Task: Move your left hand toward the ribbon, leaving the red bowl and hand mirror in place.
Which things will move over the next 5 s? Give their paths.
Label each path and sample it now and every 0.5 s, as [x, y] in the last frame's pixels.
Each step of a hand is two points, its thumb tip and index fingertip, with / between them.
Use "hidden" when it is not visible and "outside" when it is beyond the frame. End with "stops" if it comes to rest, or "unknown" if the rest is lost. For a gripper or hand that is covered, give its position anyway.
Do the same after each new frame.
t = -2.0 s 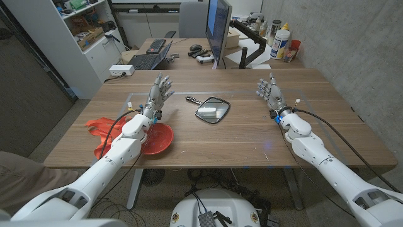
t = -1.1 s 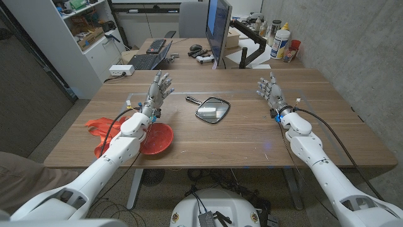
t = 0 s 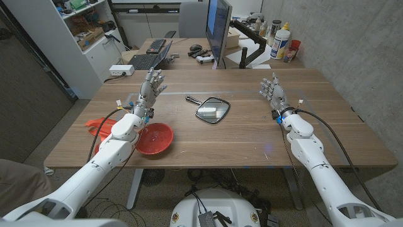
left hand: [152, 68]/[161, 71] [151, 65]/[159, 67] [152, 65]/[159, 67] [152, 64]/[159, 67] [155, 65]/[160, 67] [158, 66]/[160, 66] [159, 66]/[157, 66] [157, 68]/[155, 66] [155, 68]/[152, 67] [159, 69]/[155, 67] [161, 71]/[158, 69]
right hand: [274, 73]/[263, 79] [276, 73]/[266, 79] [277, 72]/[266, 78] [278, 71]/[266, 77] [278, 70]/[266, 76] [278, 69]/[266, 75] [278, 68]/[267, 75] [280, 67]/[269, 74] [281, 66]/[270, 73] stops

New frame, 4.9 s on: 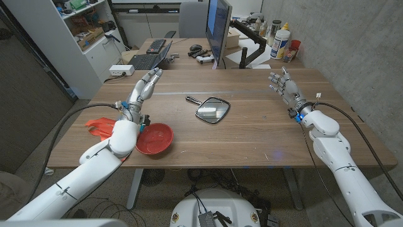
left hand: [161, 71]/[157, 69] [162, 72]/[158, 70] [159, 74]/[155, 71] [155, 74]/[150, 72] [151, 78]/[146, 75] [148, 80]/[142, 77] [148, 83]/[141, 78] [149, 86]/[141, 80] [147, 88]/[139, 81] [143, 91]/[134, 83] [141, 94]/[132, 86]

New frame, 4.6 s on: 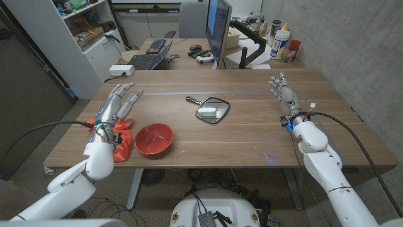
left hand: [142, 92]/[133, 84] [140, 94]/[132, 86] [139, 96]/[130, 89] [139, 98]/[130, 90] [140, 100]/[132, 92] [141, 102]/[131, 94] [138, 104]/[128, 95] [134, 105]/[123, 96] [132, 105]/[121, 97] [131, 107]/[120, 99] [130, 109]/[119, 102]
right hand: [281, 73]/[271, 78] [280, 73]/[270, 79] [278, 74]/[268, 80] [276, 75]/[266, 80] [273, 75]/[263, 79] [272, 74]/[262, 79] [273, 74]/[263, 79] [273, 74]/[263, 79] [274, 75]/[264, 80] stops

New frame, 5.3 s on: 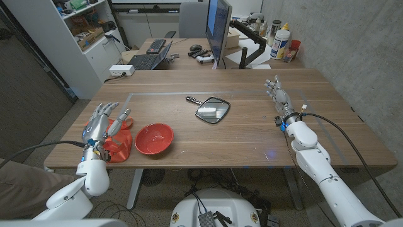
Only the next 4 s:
left hand: [130, 110]/[118, 103] [127, 112]/[115, 107] [127, 113]/[116, 108] [128, 114]/[116, 109] [127, 116]/[115, 111] [127, 118]/[115, 114] [125, 120]/[114, 117] stops

